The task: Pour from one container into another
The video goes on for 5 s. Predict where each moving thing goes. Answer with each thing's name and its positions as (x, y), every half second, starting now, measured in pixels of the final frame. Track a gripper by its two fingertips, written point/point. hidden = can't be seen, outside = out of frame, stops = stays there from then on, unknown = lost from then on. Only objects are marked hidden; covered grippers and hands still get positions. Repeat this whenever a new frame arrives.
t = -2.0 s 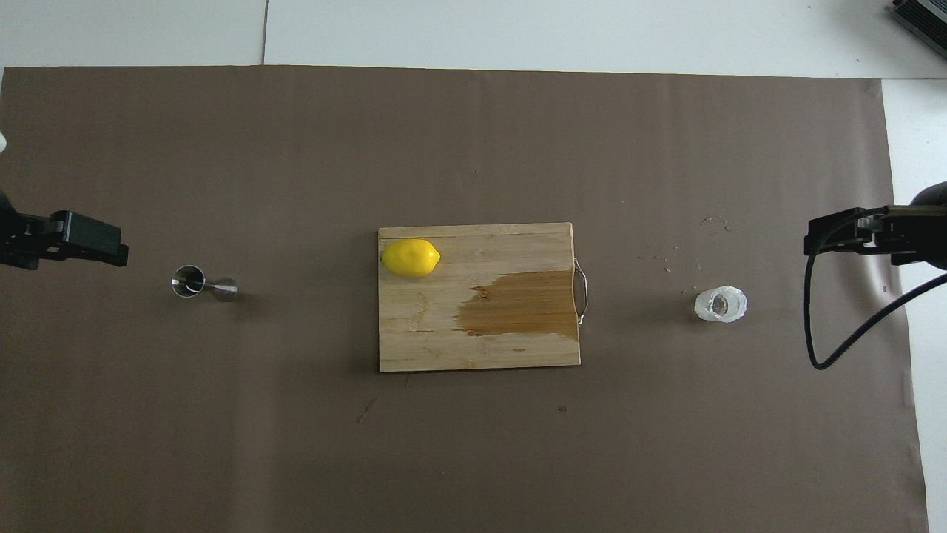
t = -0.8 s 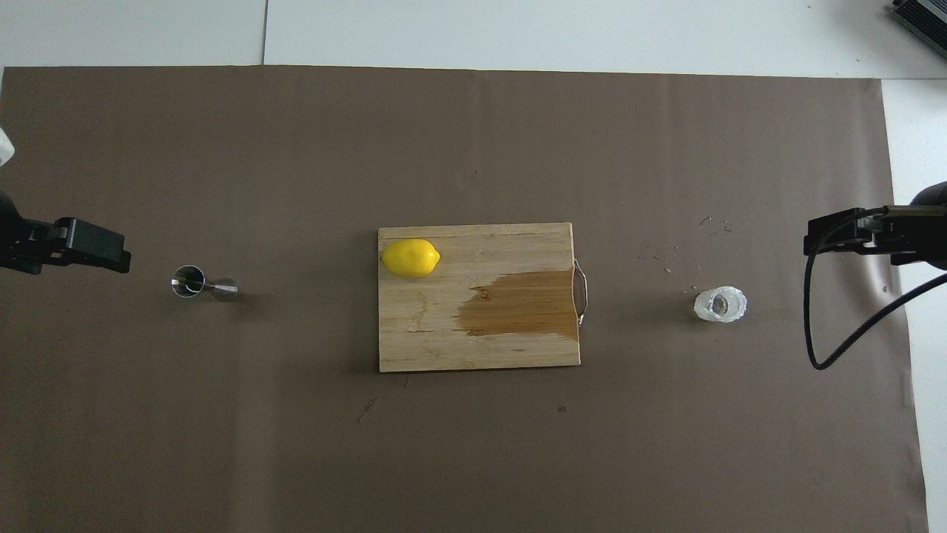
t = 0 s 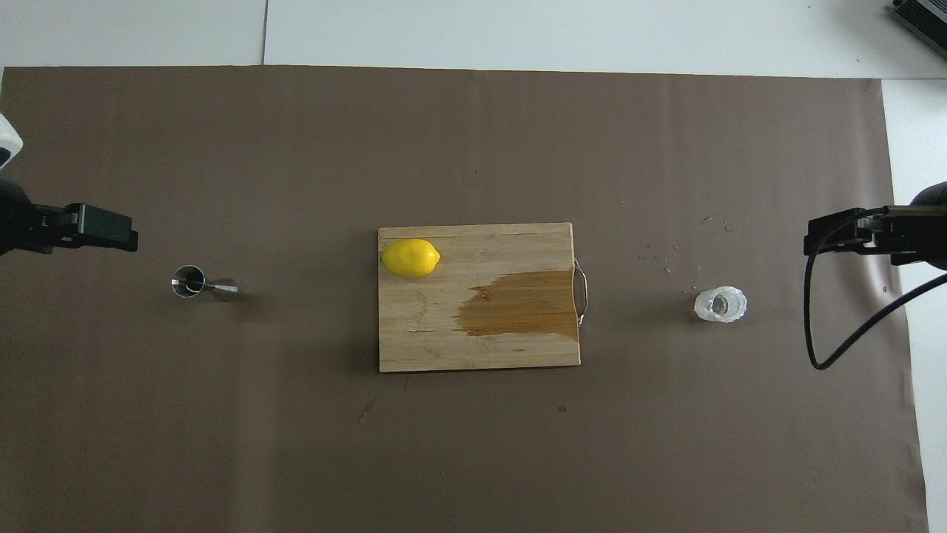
robot's left gripper: (132, 244)/(54, 248) (146, 263)/(94, 292) (177, 256)/(141, 305) (184, 245)/(158, 300) (177, 235)/(156, 292) (180, 227)/(162, 284) (189, 237)/(170, 293) (194, 246)/(175, 302) (198, 255)/(179, 307) (200, 257)/(183, 304) (203, 256)/(186, 303)

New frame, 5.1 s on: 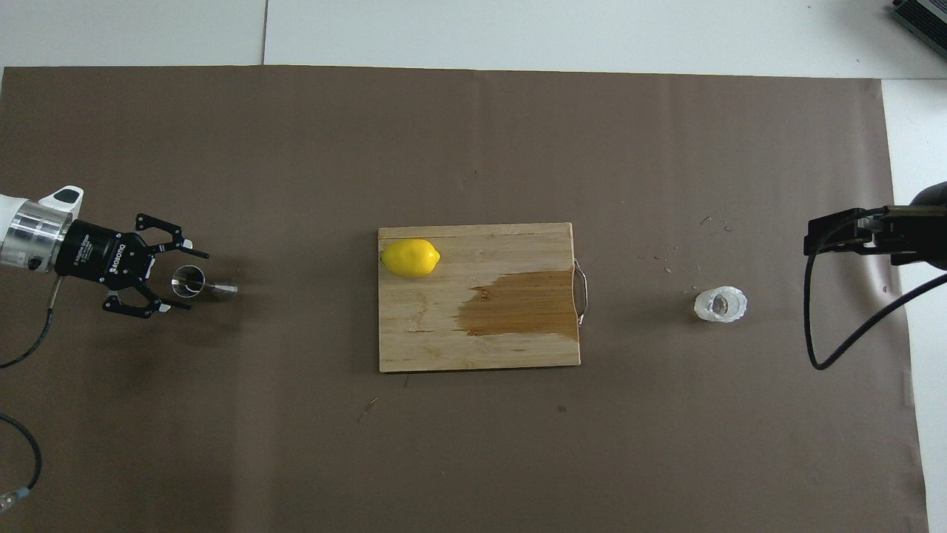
metal jigger: (204, 284) (204, 284) (204, 284) (204, 284) (211, 282) (259, 270) (330, 262) (419, 257) (488, 261) (530, 269) (543, 281)
robot's left gripper: (203, 256)/(186, 303) (201, 258)/(185, 302) (204, 261)/(191, 299) (204, 266)/(194, 295) (209, 264)/(198, 293) (252, 251)/(242, 281) (341, 241)/(329, 274) (422, 231)/(414, 264) (496, 239)/(496, 270) (540, 253)/(546, 283) (542, 264)/(548, 293)

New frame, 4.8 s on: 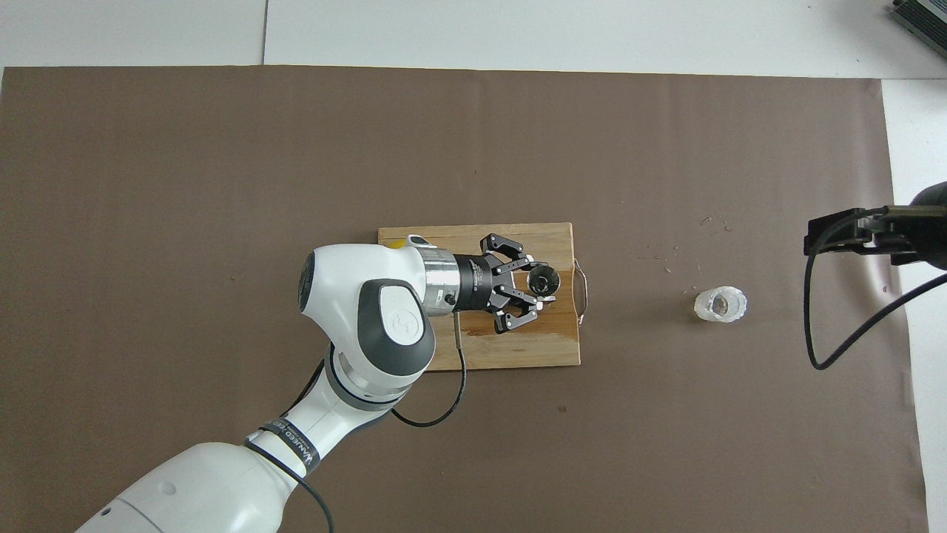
robot's left gripper: (542, 265)/(549, 293) (541, 263)/(547, 292) (539, 257)/(546, 299) (553, 266)/(556, 325) (534, 258)/(529, 320) (470, 246)/(453, 308) (427, 243)/(390, 295) (408, 245)/(354, 281) (337, 231)/(271, 243) (237, 239)/(161, 245) (159, 242)/(79, 248)
robot's right gripper: (893, 253)/(811, 245) (893, 253)/(811, 245) (893, 253)/(811, 245) (893, 253)/(811, 245) (894, 247)/(812, 246) (851, 230)/(795, 275) (817, 251)/(798, 310) (759, 270)/(758, 326) (740, 284)/(748, 337) (721, 288)/(730, 340) (711, 290)/(719, 341)

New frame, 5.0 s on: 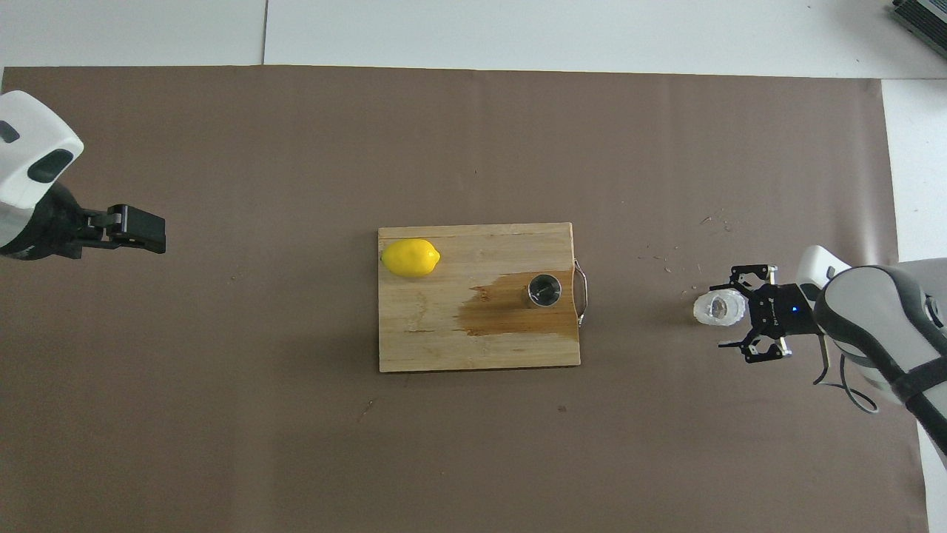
small clear glass: (719, 308) (721, 309) (725, 295) (670, 277) (613, 266) (572, 275) (579, 284) (588, 285) stops
robot's left gripper: (162, 241)/(82, 247) (131, 251)/(45, 258) (131, 245)/(47, 252) (134, 245)/(50, 253) (133, 245)/(49, 253) (129, 244)/(45, 253) (139, 242)/(55, 249) (121, 246)/(35, 255) (117, 255)/(30, 264) (109, 268)/(20, 277) (109, 268)/(21, 277)
robot's right gripper: (711, 290)/(719, 341) (713, 292)/(714, 320) (706, 271)/(704, 301) (634, 253)/(628, 283) (587, 250)/(577, 280) (577, 265)/(569, 296) (578, 272)/(573, 303) (588, 266)/(583, 298) (593, 267)/(589, 299) (590, 267)/(589, 298) (582, 270)/(582, 300)

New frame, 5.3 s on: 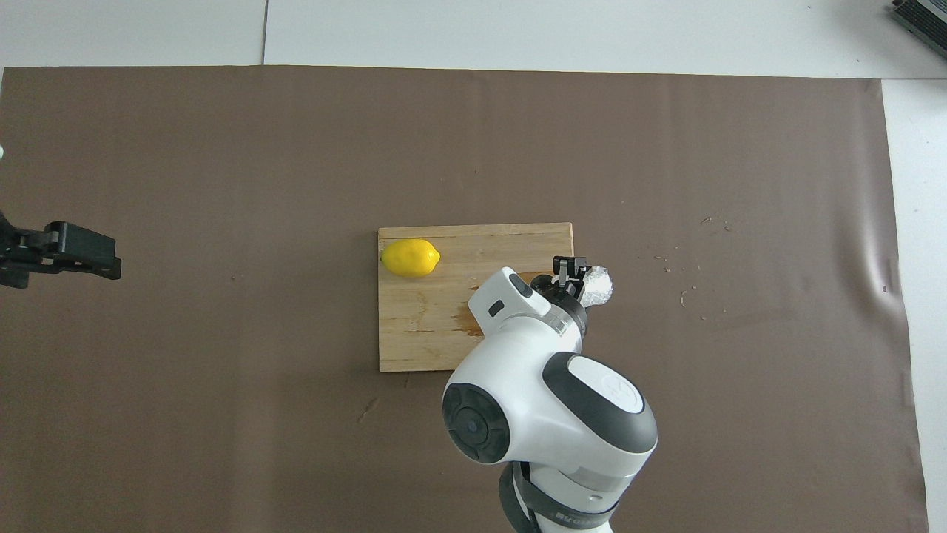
small clear glass: (587, 286) (590, 282) (588, 281) (585, 281) (581, 282) (580, 280) (594, 269) (612, 263) (642, 274) (667, 288) (698, 297)
robot's right gripper: (584, 268)/(583, 298) (585, 264)/(584, 294) (584, 263)/(582, 292) (581, 262)/(580, 292) (578, 264)/(575, 293) (580, 256)/(574, 286) (589, 257)/(584, 289) (615, 247)/(612, 278) (642, 257)/(639, 286) (660, 273)/(658, 301) (696, 282)/(694, 309)

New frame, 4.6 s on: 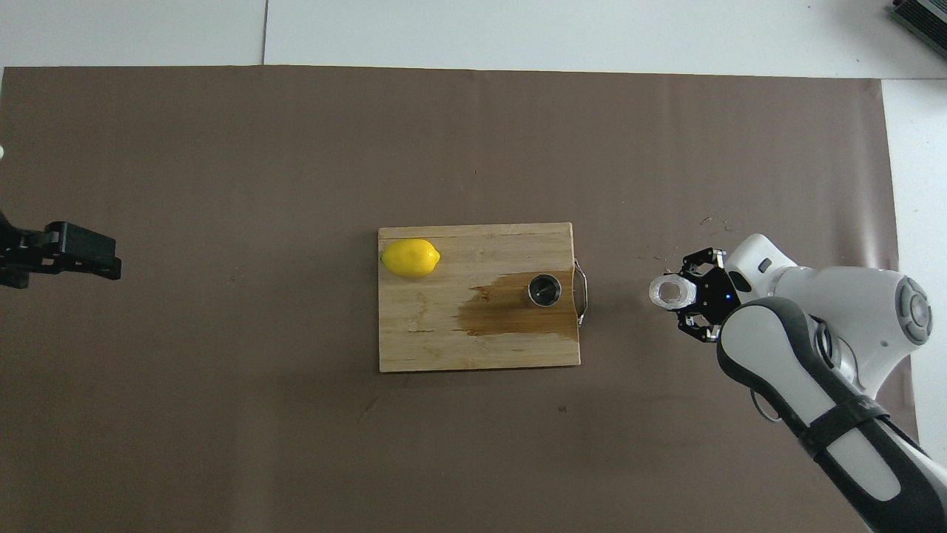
small clear glass: (672, 292) (705, 298) (726, 303) stops
robot's right gripper: (665, 277)/(663, 305) (703, 282)/(700, 310) (721, 283)/(717, 319) (752, 252)/(744, 309) (747, 229)/(733, 292) (747, 189)/(709, 252) (799, 165)/(729, 196) (849, 186)/(767, 183) (891, 212)/(806, 203) (890, 229)/(805, 221) (894, 222)/(814, 209)

